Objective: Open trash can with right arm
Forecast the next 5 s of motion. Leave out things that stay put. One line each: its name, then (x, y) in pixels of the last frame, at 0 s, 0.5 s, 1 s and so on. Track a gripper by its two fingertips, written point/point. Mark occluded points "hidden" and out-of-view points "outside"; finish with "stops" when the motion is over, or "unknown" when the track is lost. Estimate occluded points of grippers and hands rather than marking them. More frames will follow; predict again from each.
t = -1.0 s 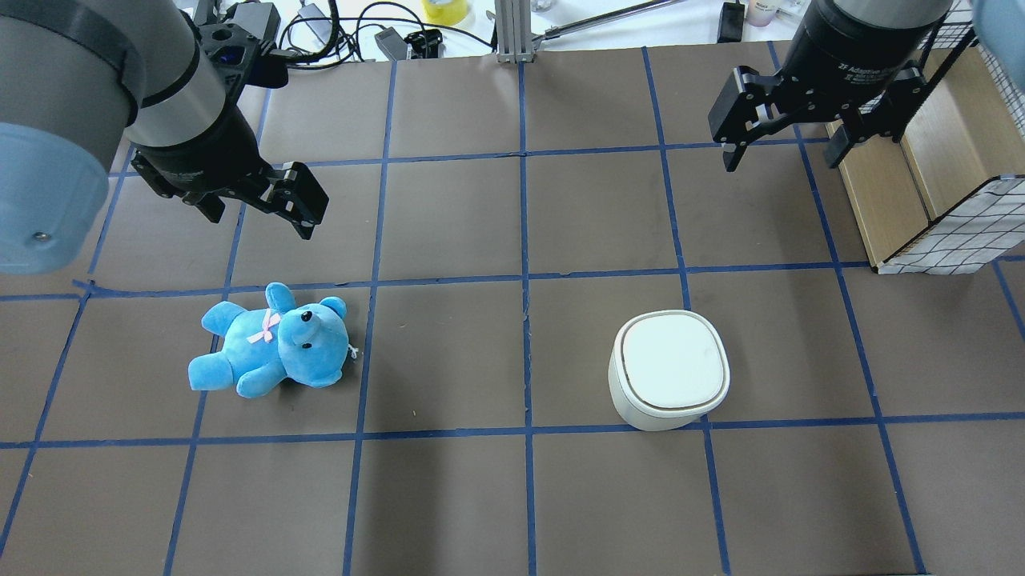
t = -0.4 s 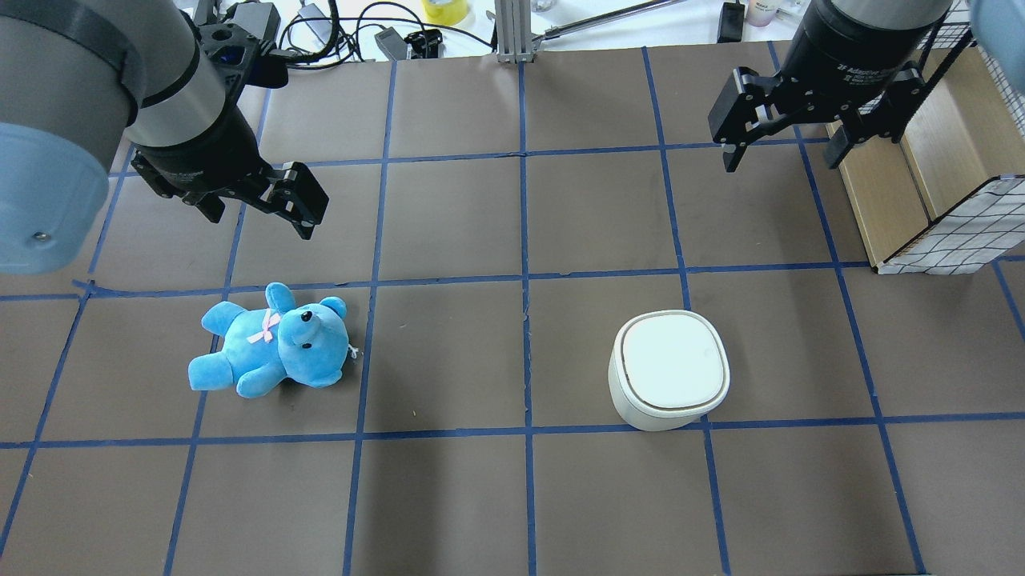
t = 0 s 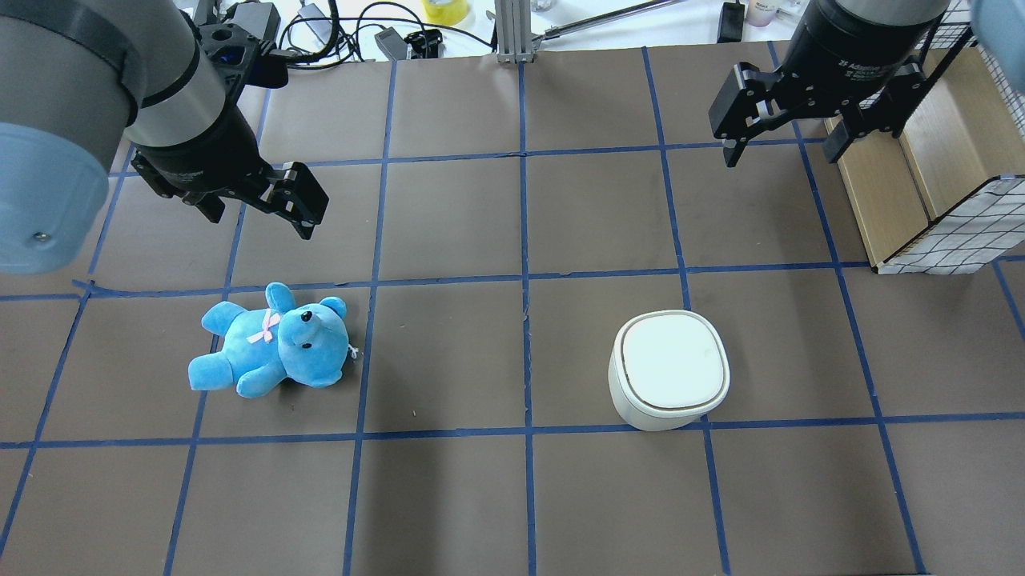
robot's right gripper: (732, 161)/(826, 157) (744, 161)/(841, 159) (743, 163)/(839, 162) (745, 156)/(840, 156) (744, 149)/(839, 150) (745, 154)/(839, 155) (749, 163)/(846, 164) (750, 190)/(826, 193) (770, 239)/(773, 239) (756, 299)/(756, 299) (739, 337)/(739, 337)

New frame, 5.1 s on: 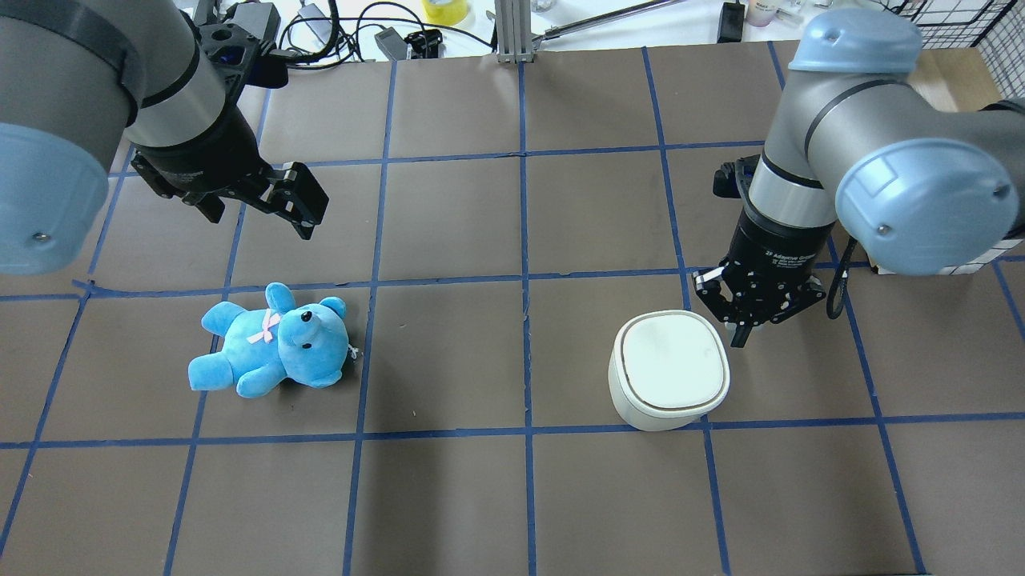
robot's right gripper: (737, 341)/(737, 341) (725, 358)/(726, 358) (717, 359)/(717, 359) (713, 367)/(714, 367) (713, 364)/(713, 364) (716, 327)/(726, 328) (722, 239)/(788, 243) (746, 165)/(842, 166) stops

